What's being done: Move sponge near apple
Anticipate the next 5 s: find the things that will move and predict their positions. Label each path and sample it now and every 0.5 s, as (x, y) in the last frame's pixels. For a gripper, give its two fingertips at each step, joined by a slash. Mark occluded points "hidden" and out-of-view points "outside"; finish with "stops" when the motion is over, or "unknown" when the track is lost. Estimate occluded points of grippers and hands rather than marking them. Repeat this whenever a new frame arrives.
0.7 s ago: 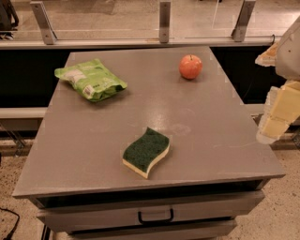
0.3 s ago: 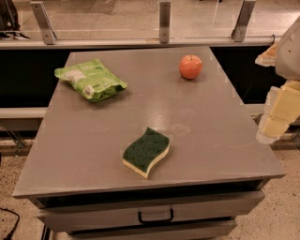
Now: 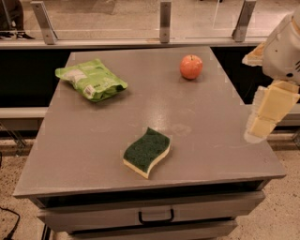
green and yellow sponge: (146, 152) (146, 152) (146, 152) (146, 152) (146, 152) (146, 152) (150, 147) (161, 135) (186, 113) (199, 98) (200, 90)
robot gripper with yellow fingers: (252, 140)/(243, 61) (219, 146)/(206, 71) (192, 156)/(178, 85) (173, 167)/(160, 100) (165, 176)/(151, 111) (158, 174)/(148, 122) (157, 164)/(150, 124) (165, 148)/(163, 116) (189, 126)/(190, 97) (202, 110)/(204, 84) (201, 102)/(204, 78)

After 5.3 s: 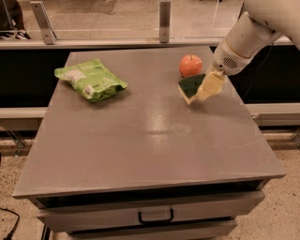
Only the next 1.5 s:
robot gripper with yellow fingers: (198, 98)/(201, 76) (197, 97)/(200, 76) (199, 100)/(203, 77) (200, 104)/(206, 78)

